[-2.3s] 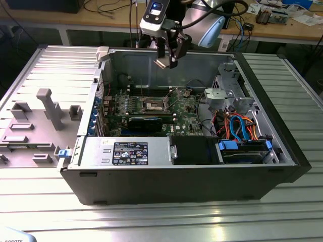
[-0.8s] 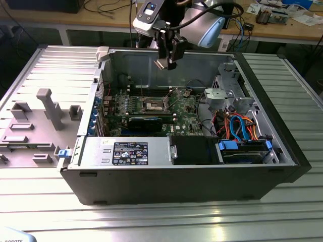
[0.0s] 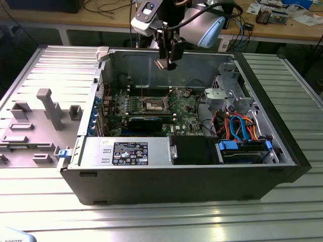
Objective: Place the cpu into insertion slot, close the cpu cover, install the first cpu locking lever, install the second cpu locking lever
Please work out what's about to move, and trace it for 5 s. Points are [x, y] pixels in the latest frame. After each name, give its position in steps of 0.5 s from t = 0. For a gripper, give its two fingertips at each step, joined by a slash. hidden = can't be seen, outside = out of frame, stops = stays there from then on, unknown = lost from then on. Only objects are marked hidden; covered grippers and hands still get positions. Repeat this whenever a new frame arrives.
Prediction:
silver square CPU: [165, 64] [164, 65] [164, 67] [164, 70] [164, 71] [164, 71] [164, 71] [164, 72] stops
gripper: [170, 70]/[164, 61] [169, 71]/[164, 61] [167, 73]/[163, 64] [167, 76]/[163, 66] [166, 77]/[164, 67] [166, 77]/[164, 67] [166, 77]/[164, 67] [166, 78]/[164, 68] [165, 80]/[164, 70] stops

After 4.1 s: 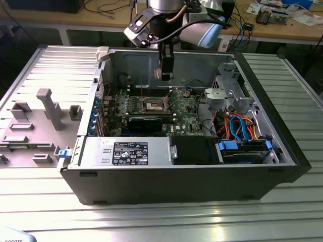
silver square CPU: [164, 74] [164, 74] [164, 74] [163, 75] [162, 76] [162, 77] [162, 77] [162, 78] [162, 79] [161, 80] [160, 82]
gripper: [165, 80]/[164, 70] [165, 81]/[164, 71] [165, 81]/[164, 71] [165, 81]/[164, 71] [164, 82]/[163, 72] [163, 85]/[161, 75] [163, 86]/[161, 76] [163, 86]/[161, 76] [163, 86]/[161, 76] [163, 86]/[161, 76] [161, 89]/[159, 79]

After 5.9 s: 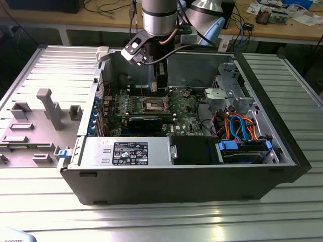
silver square CPU: [159, 87] [159, 88] [159, 88] [159, 89] [159, 91] [158, 94] [157, 96] [157, 97] [156, 97] stops
gripper: [160, 94]/[159, 84] [160, 95]/[159, 85] [160, 95]/[159, 85] [160, 95]/[159, 86] [160, 97]/[159, 87] [159, 101]/[158, 91] [157, 103]/[157, 93] [157, 103]/[157, 93] stops

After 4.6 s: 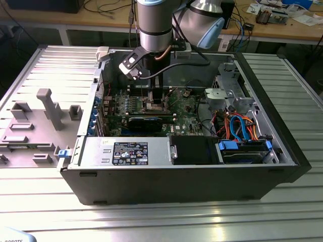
silver square CPU: [156, 97] [156, 100] [155, 101] [154, 102] stops
gripper: [157, 103]/[156, 93] [157, 106]/[156, 96] [156, 107]/[155, 97] [155, 107]/[155, 98] [155, 109]/[155, 99] stops

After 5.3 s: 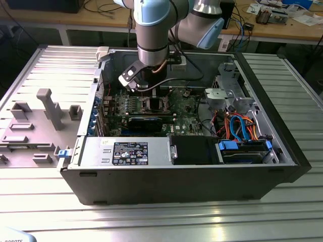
gripper: [155, 111]/[154, 100] [155, 111]/[154, 100] [155, 111]/[154, 100] [155, 111]/[154, 99] [155, 110]/[154, 99] [155, 110]/[154, 99] [155, 110]/[154, 99] [155, 110]/[154, 99] [155, 107]/[155, 97] [155, 103]/[155, 97] [155, 100]/[155, 100]

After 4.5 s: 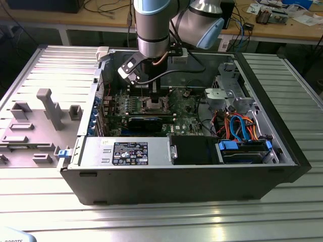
gripper: [155, 103]/[155, 97] [155, 100]/[155, 100] [155, 100]/[155, 100] [155, 100]/[155, 100] [155, 100]/[155, 100] [155, 100]/[155, 100] [155, 100]/[155, 100] [155, 100]/[155, 100] [155, 99]/[155, 99] [156, 98]/[156, 98] [156, 96]/[156, 96]

